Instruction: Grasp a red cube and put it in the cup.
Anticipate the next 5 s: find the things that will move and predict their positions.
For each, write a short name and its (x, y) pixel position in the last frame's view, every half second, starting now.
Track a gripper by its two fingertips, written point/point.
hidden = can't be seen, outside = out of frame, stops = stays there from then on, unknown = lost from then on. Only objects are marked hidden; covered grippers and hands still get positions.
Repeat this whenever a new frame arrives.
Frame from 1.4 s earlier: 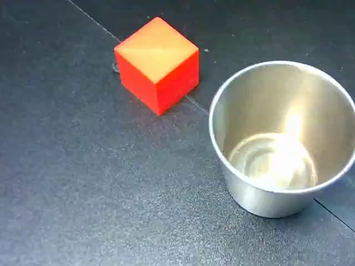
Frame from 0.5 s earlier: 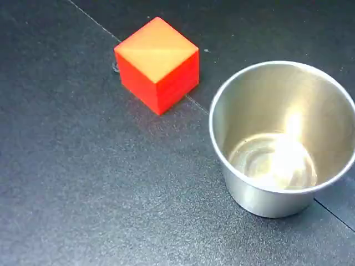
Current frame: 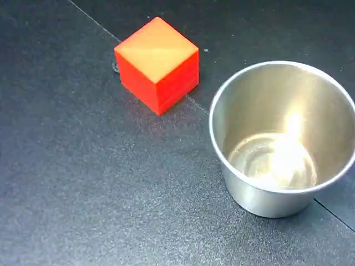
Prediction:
red cube: (157, 65) (157, 65) (157, 65) (157, 65) (157, 65) (157, 65) (157, 65) (157, 65) (158, 65) (168, 58) hidden
green gripper: outside outside outside outside (90, 29)/(204, 0) (100, 51)/(214, 7) (103, 78)/(216, 22) (96, 92)/(208, 37) (82, 93)/(191, 41) (132, 88)/(197, 43) outside

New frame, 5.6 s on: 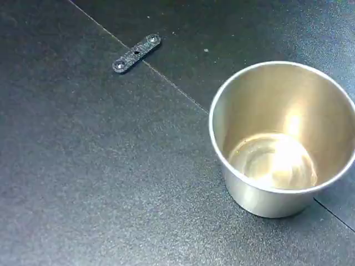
red cube: hidden (316, 42) (307, 68) (301, 93) (310, 103) (312, 107) (280, 145) (278, 152) stops
green gripper: outside (275, 81)/(341, 34) (264, 108)/(331, 59) (255, 134)/(324, 83) (265, 144)/(334, 93) (267, 147)/(336, 96) (235, 166)/(328, 102) (223, 134)/(334, 74) outside outside outside

